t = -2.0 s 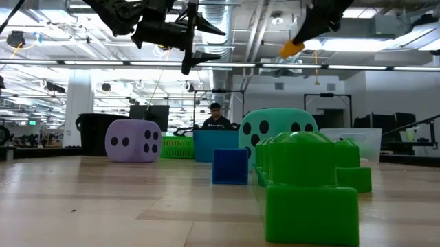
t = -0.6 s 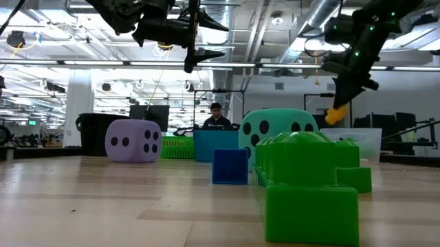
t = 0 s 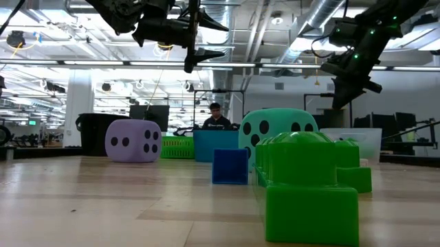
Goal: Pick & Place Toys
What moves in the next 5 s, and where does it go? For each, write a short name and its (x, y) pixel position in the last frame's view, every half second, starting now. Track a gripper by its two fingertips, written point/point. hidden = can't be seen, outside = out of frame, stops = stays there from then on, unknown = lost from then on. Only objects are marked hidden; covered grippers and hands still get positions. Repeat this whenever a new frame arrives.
robot's left gripper: (224, 53)/(228, 31) (226, 51)/(229, 29) (231, 51)/(232, 31) (232, 52)/(225, 34) (214, 53)/(190, 29) (192, 85)/(156, 69) (209, 98)/(168, 81) (221, 106)/(188, 90) (226, 77)/(219, 58) (218, 56)/(217, 40) (214, 68)/(213, 52)
robot's right gripper: (333, 109)/(335, 109) (307, 78)/(310, 81) (302, 48)/(303, 53) (297, 50)/(299, 57) (292, 28)/(293, 36) outside outside outside (360, 40)/(361, 52) (311, 62)/(316, 75) (287, 61)/(309, 91)

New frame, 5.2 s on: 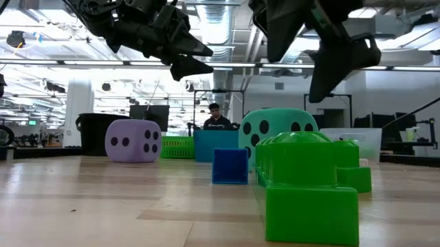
small green block: (346, 169) (346, 169) (346, 169) hidden hidden (335, 150) (323, 83) (336, 48) (353, 65) (348, 95) (339, 117)
long green block: (305, 187) (305, 187) (310, 186) (335, 184) (348, 184) (334, 188) stops
robot's left gripper: (213, 70)/(212, 54) (211, 74)/(210, 59) (211, 75)/(210, 59) (210, 76)/(209, 60) (208, 80)/(207, 65) (207, 81)/(207, 65) (207, 81)/(207, 65) (206, 84)/(210, 68) (202, 89)/(212, 72) (204, 87)/(216, 65) (205, 80)/(217, 54)
robot's right gripper: (274, 64)/(313, 103) (293, 90)/(328, 114) (308, 117)/(344, 134) (292, 155)/(332, 174) (320, 174)/(356, 186) (321, 171)/(338, 180) (301, 79)/(314, 89) (340, 50)/(348, 52) (355, 70)/(365, 69) (340, 107)/(348, 107) (331, 115)/(344, 117)

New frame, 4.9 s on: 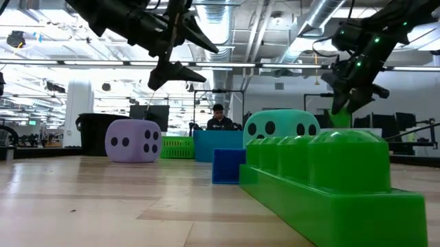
robot's left gripper: (206, 80)/(217, 54) (204, 80)/(216, 57) (204, 77)/(213, 53) (196, 70)/(188, 55) (188, 55)/(147, 49) (168, 117)/(151, 122) (168, 96)/(164, 96) (167, 86)/(166, 84) stops
robot's right gripper: (332, 114)/(343, 116) (318, 100)/(329, 109) (308, 61)/(316, 77) (269, 28)/(276, 56) outside/(228, 20) outside/(250, 24) (206, 70)/(257, 91) (193, 91)/(238, 109) (192, 96)/(235, 112) (191, 96)/(234, 113) (187, 118)/(259, 143)

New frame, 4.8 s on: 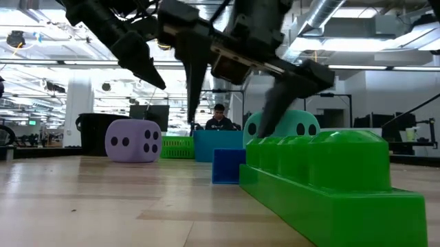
small blue block: (230, 166) (230, 166) (230, 166) (230, 166) (230, 166) (232, 165) (229, 162) (225, 96) (265, 73) (315, 65) (354, 75)
robot's left gripper: (165, 89)/(164, 86) (165, 89)/(164, 86) (165, 89)/(164, 86) (163, 90)/(162, 87) (164, 90)/(163, 87) (164, 90)/(163, 87) (164, 90)/(163, 87) (164, 89)/(164, 86) (171, 87)/(177, 79) (182, 77)/(192, 62) (183, 73)/(195, 55)
robot's right gripper: (192, 121)/(256, 143) (192, 123)/(258, 144) (198, 126)/(257, 144) (196, 152)/(260, 167) (199, 162)/(263, 175) (210, 164)/(250, 172) (209, 162)/(239, 169) (196, 94)/(217, 104) (277, 51)/(289, 54) (313, 34)/(321, 37) (356, 83)/(365, 86)

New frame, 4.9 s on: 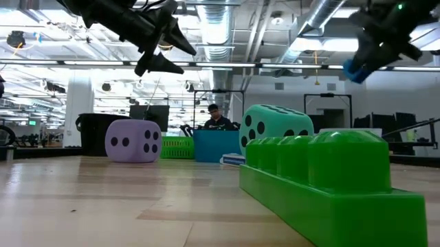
small blue block: (355, 71) (350, 90) (337, 108) hidden hidden hidden hidden hidden hidden hidden hidden
robot's left gripper: (184, 72)/(195, 55) (183, 74)/(196, 54) (187, 67)/(199, 43) (186, 67)/(198, 45) (188, 65)/(198, 39) (186, 54)/(194, 23) (187, 53)/(194, 24) stops
robot's right gripper: (350, 73)/(358, 77) (343, 92)/(350, 96) (331, 114)/(338, 118) (327, 107)/(341, 116) (314, 71)/(323, 89) (302, 25)/(302, 55) outside/(276, 36) outside/(262, 43) (246, 11)/(320, 59) (226, 52)/(291, 82) (234, 96)/(298, 119)

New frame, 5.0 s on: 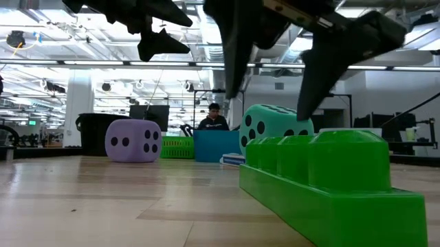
long green block: (332, 188) (332, 188) (317, 191) (309, 189) (311, 174) (318, 94) (335, 19) (354, 1) (371, 24) (377, 37) (376, 33)
robot's left gripper: (189, 51)/(191, 26) (189, 51)/(191, 26) (185, 57)/(188, 33) (185, 57)/(188, 34) (185, 57)/(188, 34) (184, 58)/(187, 35) (184, 59)/(187, 35) (183, 60)/(186, 37) (179, 66)/(191, 49) (178, 69)/(192, 47) (174, 70)/(190, 51)
robot's right gripper: (234, 96)/(298, 119) (237, 126)/(301, 142) (208, 165)/(291, 187) (219, 165)/(260, 178) (223, 158)/(256, 170) (262, 83)/(284, 94) (298, 13)/(310, 21) outside (365, 21)/(370, 27) (378, 28)/(381, 35) (374, 23)/(375, 31)

